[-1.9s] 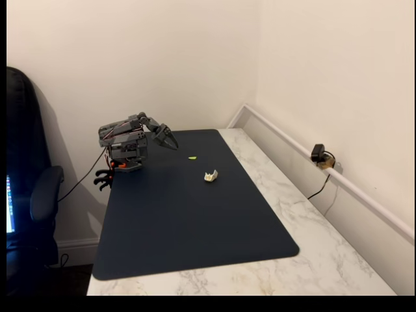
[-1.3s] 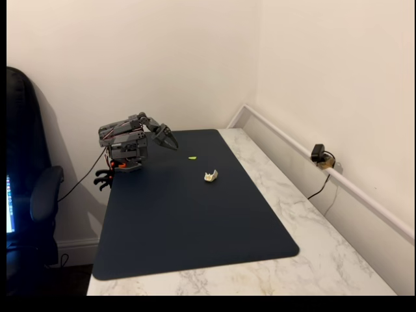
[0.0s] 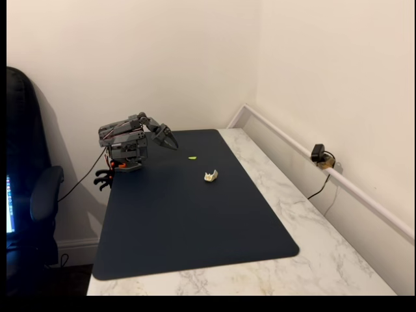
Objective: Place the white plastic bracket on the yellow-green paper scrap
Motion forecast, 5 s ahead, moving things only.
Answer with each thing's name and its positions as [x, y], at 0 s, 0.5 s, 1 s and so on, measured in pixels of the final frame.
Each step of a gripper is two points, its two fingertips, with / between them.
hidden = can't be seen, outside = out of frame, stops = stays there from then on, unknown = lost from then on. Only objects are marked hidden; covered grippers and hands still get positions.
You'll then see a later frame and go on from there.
grey robot gripper: [177, 150]/[178, 148] [179, 138]/[181, 136] [189, 138]/[190, 136] [200, 141]/[203, 140] [207, 153]/[216, 150] [206, 159]/[220, 156] [205, 165]/[222, 162] [200, 174]/[219, 172] [201, 176]/[220, 174] [200, 177]/[218, 175] [201, 174]/[214, 173]

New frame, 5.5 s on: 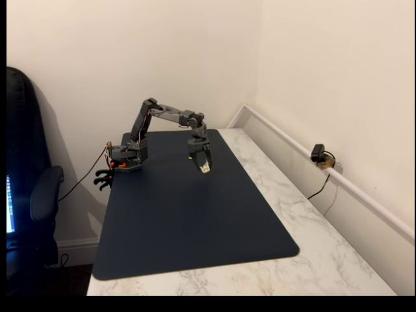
white plastic bracket: [205, 168] [202, 151] [199, 144] [195, 147] [193, 150] [191, 154] stops
grey robot gripper: [202, 171]/[210, 170] [198, 156]/[206, 153] [195, 150]/[202, 145] [192, 152]/[199, 148] [190, 155]/[197, 151] [188, 155]/[196, 151] [193, 142]/[198, 138] [192, 140]/[194, 138] [183, 139]/[185, 138] [179, 144]/[180, 142] [176, 150]/[177, 149]

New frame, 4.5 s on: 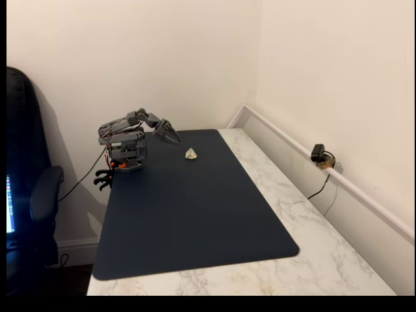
grey robot gripper: [179, 144]/[180, 142] [176, 150]/[177, 149] [174, 153]/[176, 152] stops

